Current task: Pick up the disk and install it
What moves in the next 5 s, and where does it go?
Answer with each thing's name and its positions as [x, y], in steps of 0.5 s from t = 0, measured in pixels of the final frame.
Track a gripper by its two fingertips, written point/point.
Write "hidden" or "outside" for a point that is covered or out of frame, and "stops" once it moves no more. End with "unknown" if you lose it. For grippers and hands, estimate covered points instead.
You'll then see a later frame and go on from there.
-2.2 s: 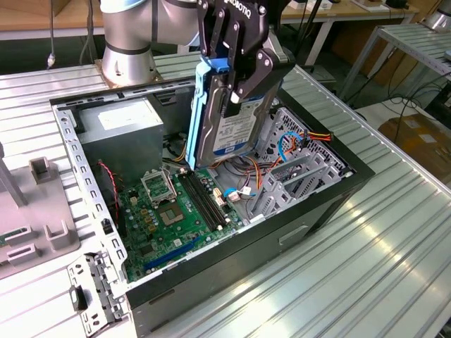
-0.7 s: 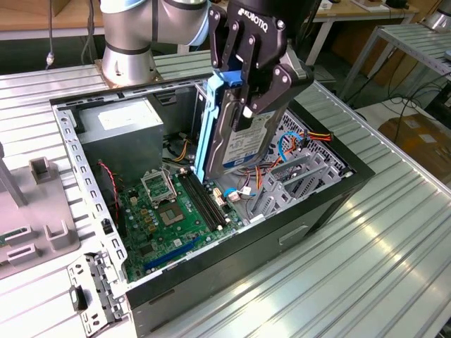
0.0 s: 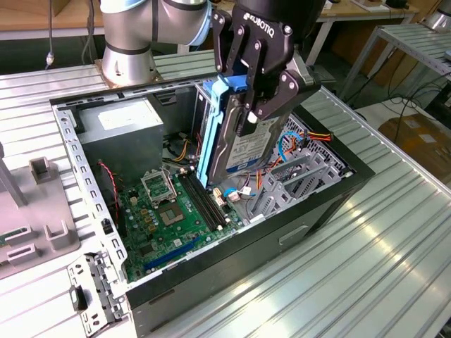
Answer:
hard disk in blue caddy: [246, 130] [247, 132] [250, 133] [252, 134] [258, 137] [265, 138] [271, 139] [275, 139] [278, 139] [282, 138] [286, 137]
gripper: [234, 116]/[246, 131] [235, 118]/[248, 133] [236, 118]/[249, 134] [240, 120]/[253, 136] [246, 123]/[259, 138] [252, 124]/[265, 139] [258, 124]/[272, 140] [262, 124]/[275, 139] [265, 124]/[279, 139] [268, 124]/[282, 139] [274, 122]/[288, 137]

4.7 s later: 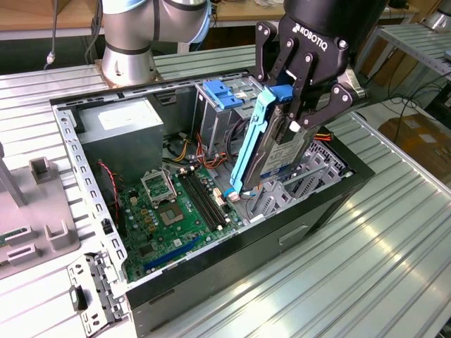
hard disk in blue caddy: [283, 137] [288, 136] [293, 135] [296, 134] [300, 133] [304, 131] [309, 130] [313, 128] [318, 127] [323, 126] [327, 126]
gripper: [271, 123]/[285, 138] [276, 122]/[289, 137] [280, 121]/[294, 136] [283, 120]/[297, 134] [287, 119]/[301, 133] [291, 118]/[305, 132] [296, 116]/[310, 130] [300, 115]/[314, 129] [306, 113]/[320, 127] [310, 113]/[324, 127] [316, 113]/[330, 127]

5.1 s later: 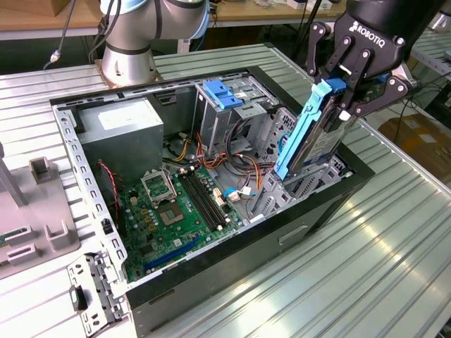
hard disk in blue caddy: [328, 126] [332, 126] [335, 125] [337, 124] [341, 123] [351, 120] [358, 117] stops
gripper: [317, 113]/[331, 127] [321, 113]/[335, 126] [323, 112]/[338, 125] [326, 112]/[340, 125] [329, 111]/[344, 124] [333, 110]/[347, 122] [348, 105]/[362, 117] [348, 105]/[362, 117] [347, 106]/[361, 118] stops

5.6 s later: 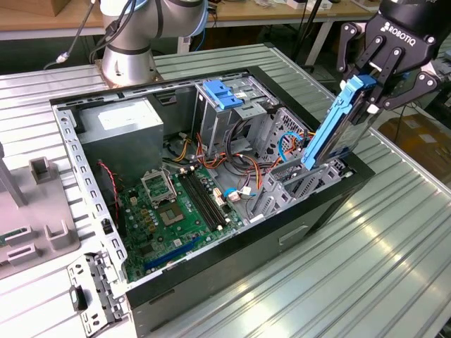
hard disk in blue caddy: [354, 119] [352, 120] [351, 121] [350, 121] [350, 121] [348, 123] [347, 125] [345, 126] [340, 126] [335, 126] [329, 126]
gripper: [343, 108]/[357, 120] [341, 109]/[355, 121] [340, 109]/[354, 121] [339, 110]/[353, 122] [339, 110]/[353, 122] [338, 111]/[351, 123] [337, 112]/[350, 125] [335, 115]/[348, 127] [331, 117]/[345, 129] [325, 116]/[338, 129] [319, 114]/[331, 127]

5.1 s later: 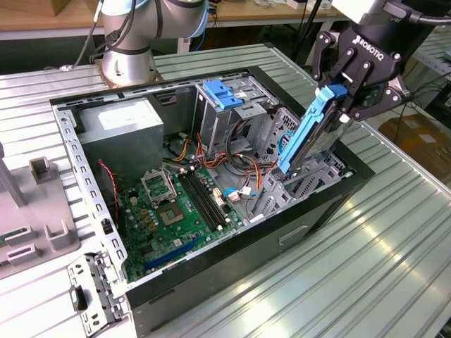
hard disk in blue caddy: [328, 126] [325, 130] [322, 133] [320, 137] [318, 140] [317, 142] [316, 143] [315, 145] [315, 146] [302, 164] [286, 188]
gripper: [318, 114]/[331, 127] [315, 118]/[327, 131] [314, 120]/[326, 133] [311, 124]/[323, 137] [309, 127]/[321, 140] [308, 129]/[320, 142] [307, 131]/[319, 143] stops

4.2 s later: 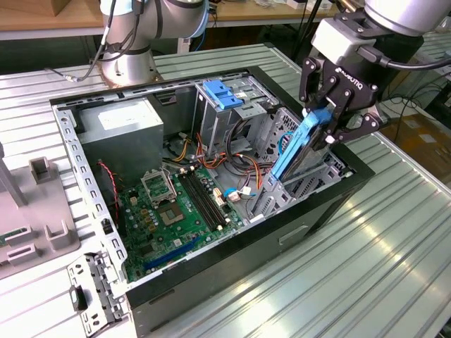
hard disk in blue caddy: [314, 146] [294, 176] [286, 188] stops
gripper: [306, 132]/[318, 145] [304, 128]/[321, 147] [307, 132]/[318, 144] [312, 138]/[313, 139] [312, 138]/[312, 138] [313, 137]/[313, 138] [315, 137]/[315, 137] [318, 136]/[318, 136] [322, 134]/[322, 135] [325, 133]/[326, 133] [328, 132]/[329, 132]

